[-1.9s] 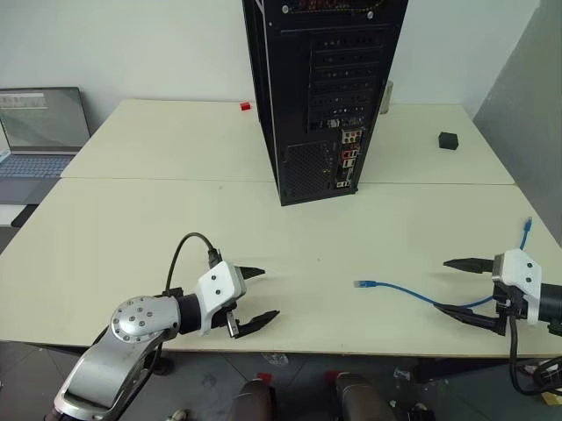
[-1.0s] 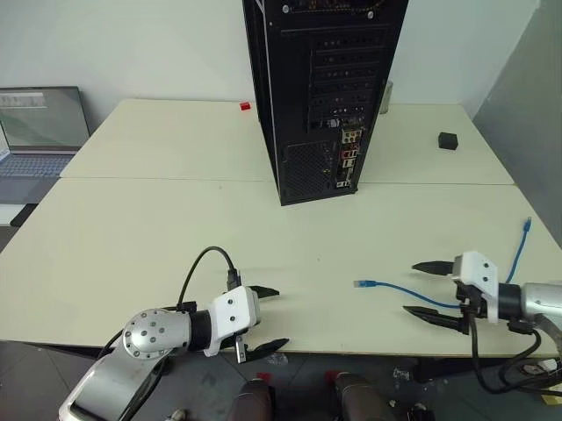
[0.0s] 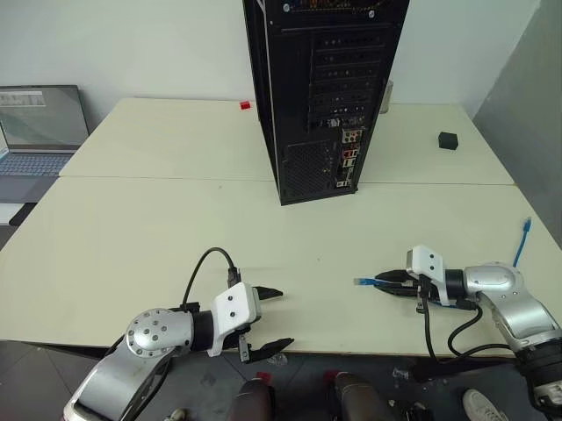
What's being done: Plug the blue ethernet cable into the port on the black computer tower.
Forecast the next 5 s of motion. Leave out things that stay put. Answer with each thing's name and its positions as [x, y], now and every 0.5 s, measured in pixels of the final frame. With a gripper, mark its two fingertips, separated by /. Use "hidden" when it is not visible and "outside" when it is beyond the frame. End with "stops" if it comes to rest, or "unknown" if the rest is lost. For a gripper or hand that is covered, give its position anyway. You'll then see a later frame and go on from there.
blue ethernet cable: [458, 280] [442, 280] [432, 280] [422, 281] [418, 280] [415, 280] [412, 279] [409, 281] [406, 281] stops
left gripper: [284, 294]/[294, 339] [288, 273]/[300, 314] [300, 273]/[308, 304] [312, 274]/[316, 294] [313, 274]/[315, 289] [311, 273]/[310, 286] [309, 271]/[306, 284] [308, 272]/[303, 287] [307, 273]/[301, 287] stops
right gripper: [374, 277]/[373, 285] [351, 279]/[351, 284] [341, 281]/[341, 286] [331, 284]/[331, 288] [331, 280]/[330, 286] [333, 274]/[332, 283] [335, 267]/[333, 280] [330, 259]/[327, 272] [327, 246]/[321, 259] [332, 244]/[325, 261] [337, 246]/[328, 272]

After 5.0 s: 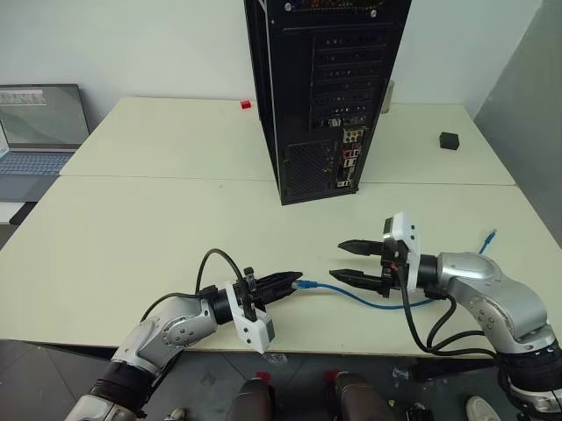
blue ethernet cable: [404, 282] [403, 281] [401, 281] [404, 282] [407, 285] [415, 272] [426, 245] [426, 239] [424, 237] stops
left gripper: [303, 274]/[297, 288] [303, 272]/[297, 286] [304, 271]/[297, 285] [302, 267]/[299, 286] [301, 262]/[301, 287] [299, 238]/[312, 272] [289, 195]/[323, 219] [280, 181]/[322, 201] [275, 179]/[318, 199] stops
right gripper: [337, 246]/[328, 272] [326, 256]/[316, 285] [314, 267]/[303, 297] [316, 269]/[309, 288] [321, 267]/[317, 279] [338, 231]/[337, 237] [359, 179]/[356, 183] [361, 162]/[358, 167] [357, 159]/[354, 164] stops

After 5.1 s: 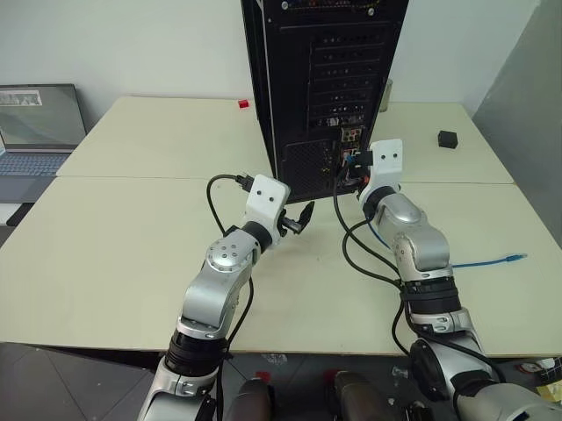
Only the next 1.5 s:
blue ethernet cable: [421, 234] [420, 233] [412, 230] [409, 228]

